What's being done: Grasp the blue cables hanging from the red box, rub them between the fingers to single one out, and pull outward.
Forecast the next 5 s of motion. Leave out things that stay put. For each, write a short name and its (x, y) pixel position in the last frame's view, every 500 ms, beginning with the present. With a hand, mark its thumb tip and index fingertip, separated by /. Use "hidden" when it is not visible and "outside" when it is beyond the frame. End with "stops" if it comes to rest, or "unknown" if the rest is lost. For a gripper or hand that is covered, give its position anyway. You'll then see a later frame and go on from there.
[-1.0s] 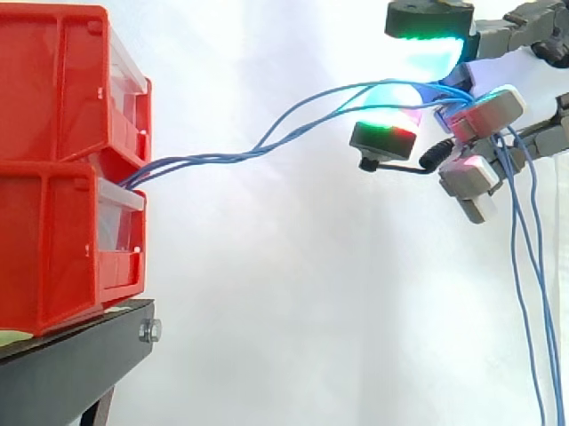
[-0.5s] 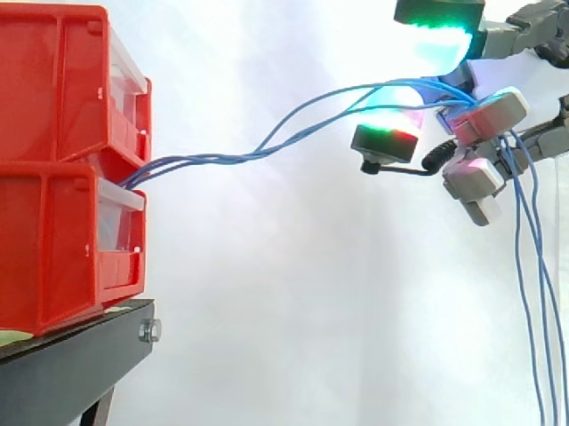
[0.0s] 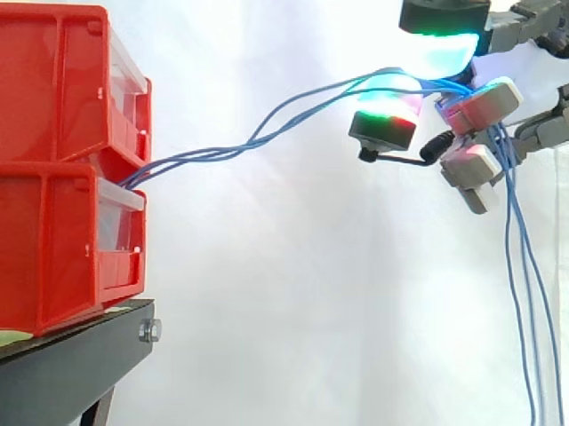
blue cables: (403, 92) (405, 97) (408, 100) (410, 97) (405, 98) (382, 137) (360, 175) (340, 211) (327, 239) (315, 266) (303, 288)
five-fingered robot hand: (420, 59)/(391, 91) (422, 56)/(393, 93) (418, 48)/(395, 94) (398, 33)/(396, 90) (403, 51)/(393, 88) (389, 69)/(376, 107) (375, 86)/(359, 125) (370, 117)/(351, 156) (397, 201)/(378, 233) (424, 284)/(406, 310) (437, 328)/(419, 351)

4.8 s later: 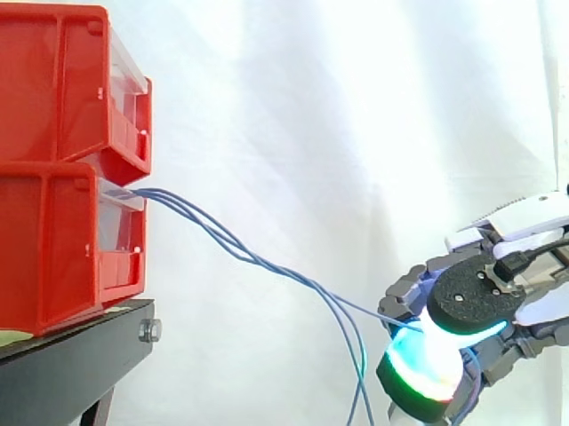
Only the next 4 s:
blue cables: (308, 282) (296, 296) stops
five-fingered robot hand: (440, 335)/(423, 357) (431, 318)/(413, 343) stops

